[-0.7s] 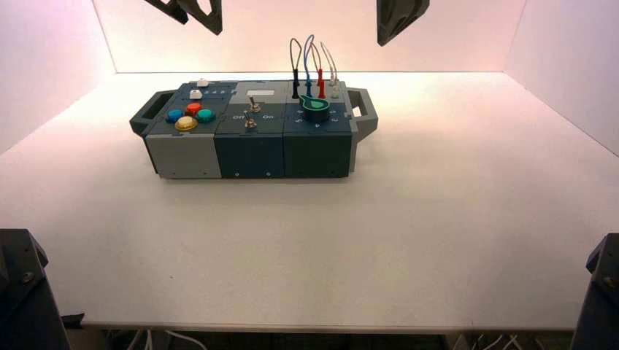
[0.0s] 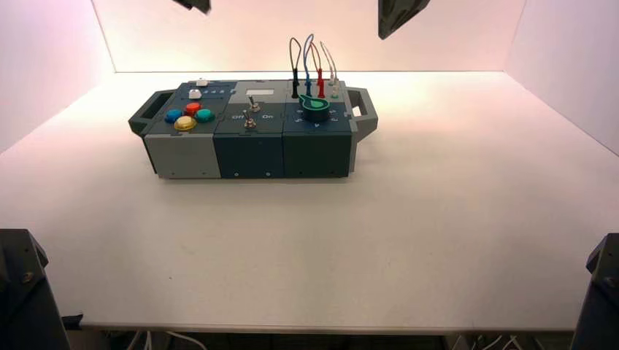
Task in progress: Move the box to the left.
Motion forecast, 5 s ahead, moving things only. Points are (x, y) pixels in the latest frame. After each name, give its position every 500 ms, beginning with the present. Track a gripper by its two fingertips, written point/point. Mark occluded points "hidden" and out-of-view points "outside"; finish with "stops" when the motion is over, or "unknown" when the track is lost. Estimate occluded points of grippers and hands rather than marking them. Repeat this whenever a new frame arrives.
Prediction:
control box with buttons and wires: (252, 129) (252, 129) (252, 129) (252, 129) (252, 129) (252, 129) (252, 129) (238, 129) (223, 129) (207, 130) (188, 130)
robot's left gripper: outside/(216, 8) outside (154, 37)/(154, 37) (165, 71)/(165, 71) (148, 73)/(148, 73) (151, 91)/(151, 91) (154, 105)/(155, 105) (154, 110)/(154, 110) (131, 106)/(131, 106) (97, 106)/(97, 106) (84, 102)/(84, 102)
robot's right gripper: (387, 30)/(387, 30) (396, 22)/(396, 22) (420, 51)/(421, 51) (419, 74)/(419, 74) (404, 89)/(404, 89) (396, 98)/(396, 98) (379, 106)/(379, 106) (376, 109)/(376, 109) (353, 111)/(353, 111) (320, 115)/(320, 115) (306, 114)/(307, 114)

